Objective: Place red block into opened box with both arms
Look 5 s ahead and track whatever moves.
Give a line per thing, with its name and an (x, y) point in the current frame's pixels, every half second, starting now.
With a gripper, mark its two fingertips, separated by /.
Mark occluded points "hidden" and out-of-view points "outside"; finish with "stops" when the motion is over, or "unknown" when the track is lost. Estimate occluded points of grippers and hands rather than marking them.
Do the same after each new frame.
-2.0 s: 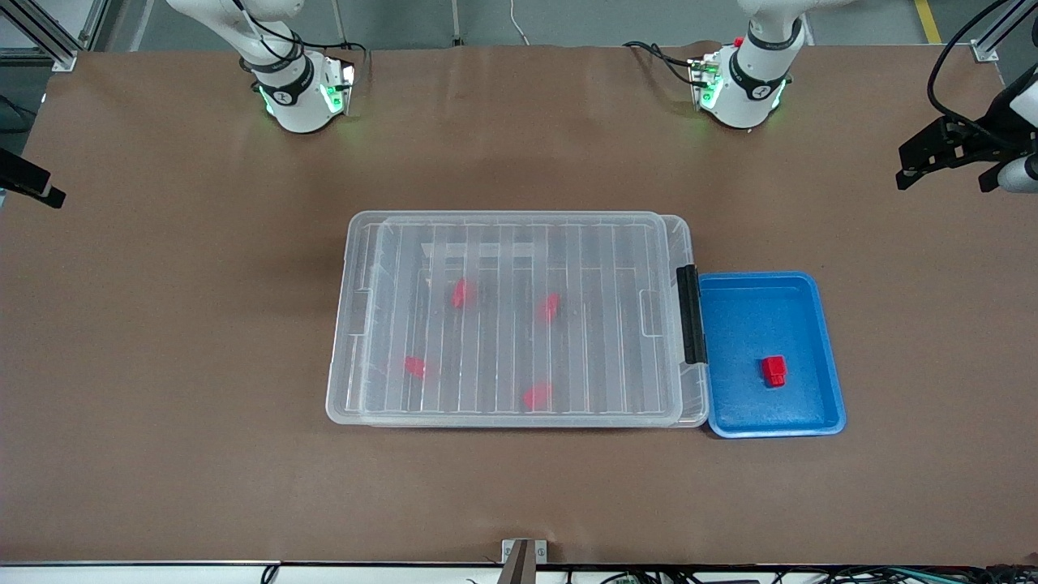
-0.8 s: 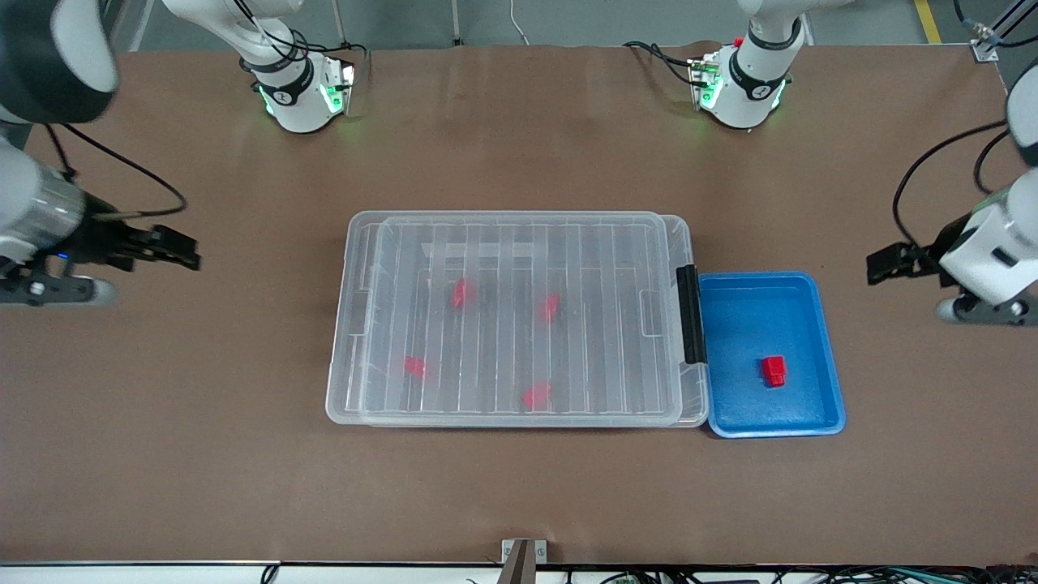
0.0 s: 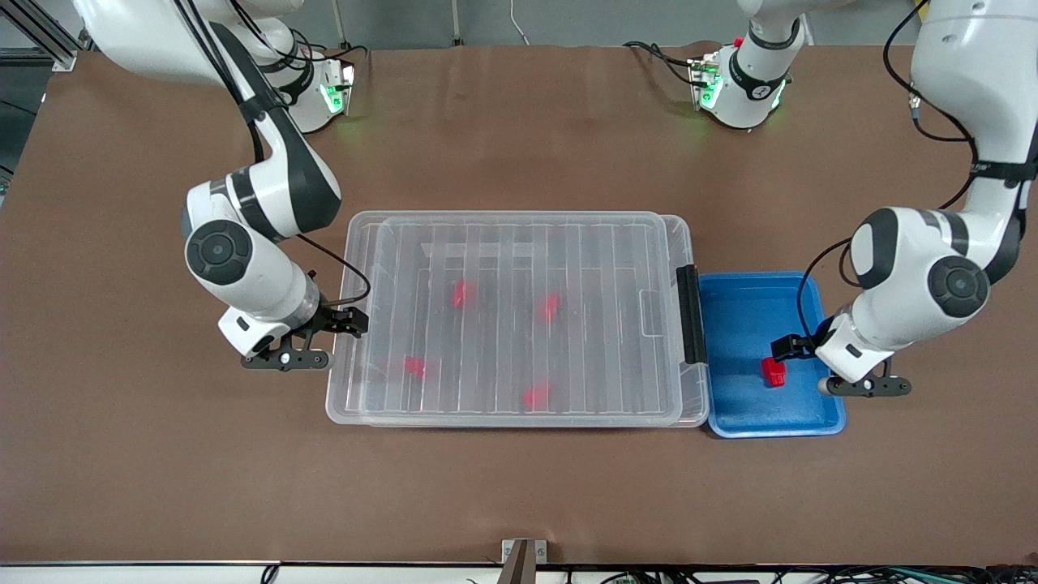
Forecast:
red block: (774, 371) (774, 371) (773, 372) (773, 376) (789, 381) (719, 357) (662, 344) hidden hidden hidden hidden
clear plastic box lid: (506, 318) (506, 318) (504, 318) (485, 318) (458, 318) (438, 318) (418, 316) (404, 316) stops
robot's left gripper: (778, 359)/(825, 359) (762, 367)/(799, 367) (755, 373)/(781, 372) (761, 375)/(777, 375) (780, 381)/(799, 382) (702, 354)/(720, 351) (643, 340)/(661, 337) (616, 336)/(633, 333) (600, 338)/(616, 335) (598, 338)/(615, 335) (591, 344)/(629, 338)
robot's right gripper: (306, 332)/(355, 332) (297, 341)/(348, 339) (293, 343)/(345, 341) (274, 346)/(326, 341) (246, 347)/(298, 339) (226, 348)/(279, 338) (198, 347)/(252, 333) (168, 349)/(222, 332) (150, 348)/(206, 331) (98, 325)/(164, 318) (39, 251)/(106, 261)

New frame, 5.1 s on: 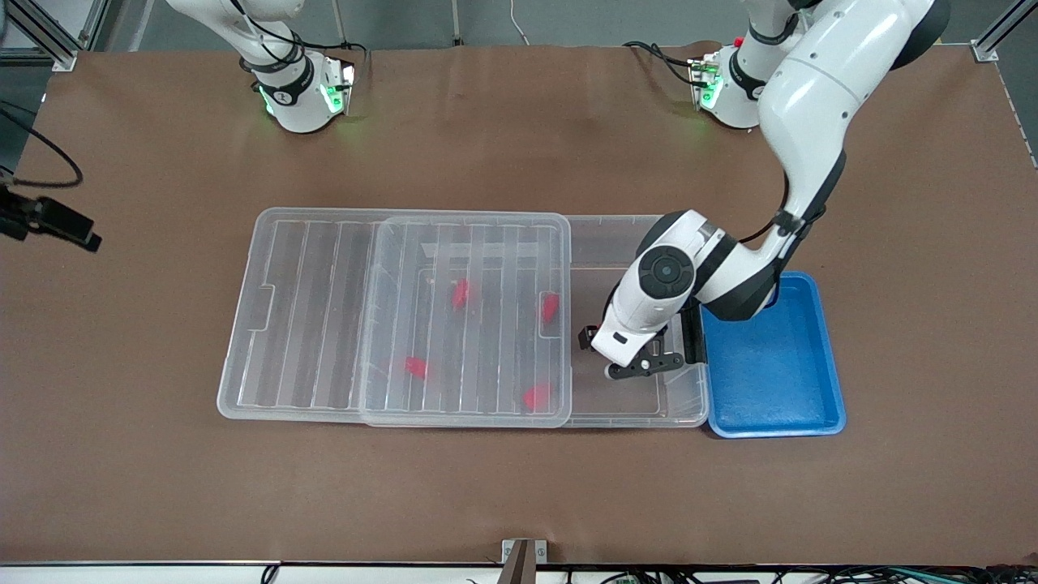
clear plastic box lid: (404, 316) (404, 316) (404, 316) (404, 316) (404, 316) (404, 316) (404, 316) (419, 316) (446, 316) (470, 317) (483, 318)
robot's left gripper: (593, 346)/(636, 339) (644, 348)/(697, 342) (705, 345)/(766, 339) (791, 296)/(855, 283) (871, 223)/(945, 219) (898, 170)/(972, 168) (871, 170)/(943, 171) (878, 181)/(950, 181) (891, 177)/(966, 177) stops
robot's right gripper: (30, 235)/(97, 245) outside/(62, 218) (4, 214)/(67, 224) (9, 218)/(73, 225) (106, 293)/(146, 290) (193, 301)/(194, 301) (232, 302)/(232, 302) (255, 301)/(255, 301) (282, 299)/(283, 299) (311, 301)/(311, 301) (321, 305)/(321, 304)

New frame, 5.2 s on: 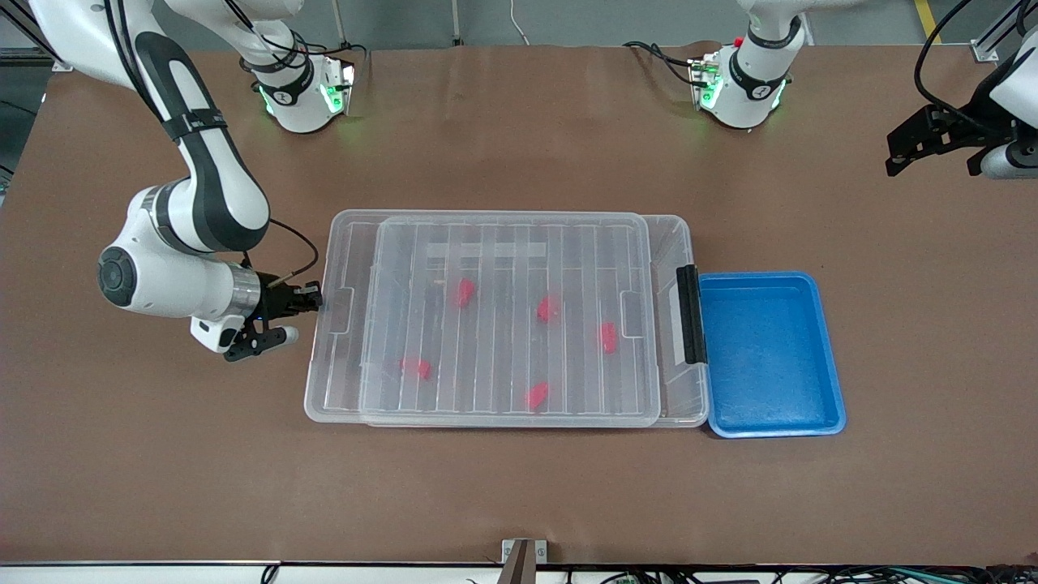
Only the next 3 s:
robot's right gripper: (324, 305)/(325, 305) (331, 305)/(331, 305) (336, 307)/(336, 307) (288, 308)/(300, 304) (131, 291)/(188, 292) outside/(68, 207) (5, 195)/(73, 205)

